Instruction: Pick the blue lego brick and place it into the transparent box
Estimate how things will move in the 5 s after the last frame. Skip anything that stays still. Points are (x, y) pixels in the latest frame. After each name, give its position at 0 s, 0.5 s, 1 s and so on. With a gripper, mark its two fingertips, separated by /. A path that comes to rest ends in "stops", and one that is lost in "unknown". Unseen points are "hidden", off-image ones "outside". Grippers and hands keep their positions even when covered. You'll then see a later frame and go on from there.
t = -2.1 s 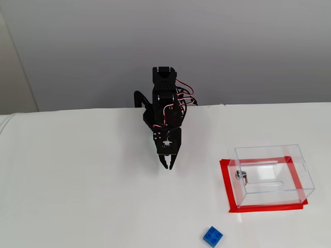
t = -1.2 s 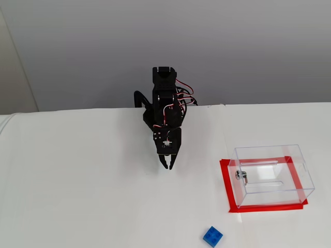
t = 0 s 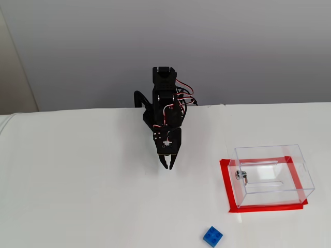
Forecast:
gripper: (169, 168)/(169, 168) (169, 168)/(169, 168) (169, 168)/(169, 168) (169, 168)/(169, 168) (169, 168)/(169, 168) (169, 168)/(169, 168) (170, 166)/(170, 166) (171, 163)/(171, 163) (176, 171)/(176, 171) (184, 188)/(175, 190) (194, 204)/(180, 208)

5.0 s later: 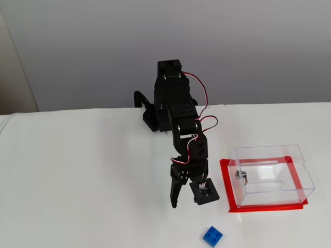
blue lego brick: (213, 237) (213, 237) (213, 237) (213, 237) (213, 237) (213, 237) (213, 238) (216, 237) (219, 237) (230, 232) (245, 195)
gripper: (194, 204)/(180, 208) (207, 217)/(194, 223) (215, 221)/(203, 228) (216, 226)/(204, 232) (216, 231)/(204, 237) (218, 233)/(207, 240) (217, 233)/(206, 240) (218, 235)/(211, 240) (221, 235)/(214, 239) (233, 231)/(225, 236) (245, 207)/(236, 212)

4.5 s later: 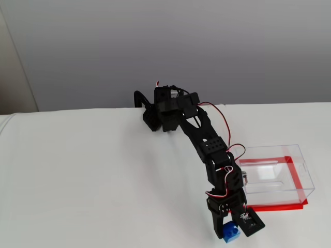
blue lego brick: (230, 232) (245, 195) (262, 161) (285, 144) (278, 147) (278, 151) (261, 180) (279, 192) stops
gripper: (233, 231)/(225, 236) (245, 207)/(236, 212) (271, 169)/(263, 174) (296, 145)/(292, 152) (277, 147)/(275, 154) (277, 149)/(275, 156) (279, 149)/(276, 159) (279, 149)/(276, 159) (278, 150)/(277, 151) (274, 149)/(274, 149) (239, 157)/(239, 157)

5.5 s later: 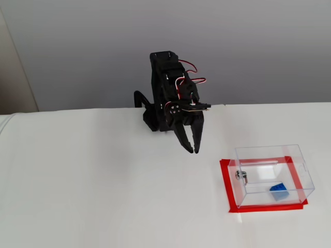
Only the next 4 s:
gripper: (196, 159)/(195, 159) (169, 169)/(169, 169) (171, 171)/(171, 171) (170, 171)/(170, 171) (170, 168)/(169, 168) stops

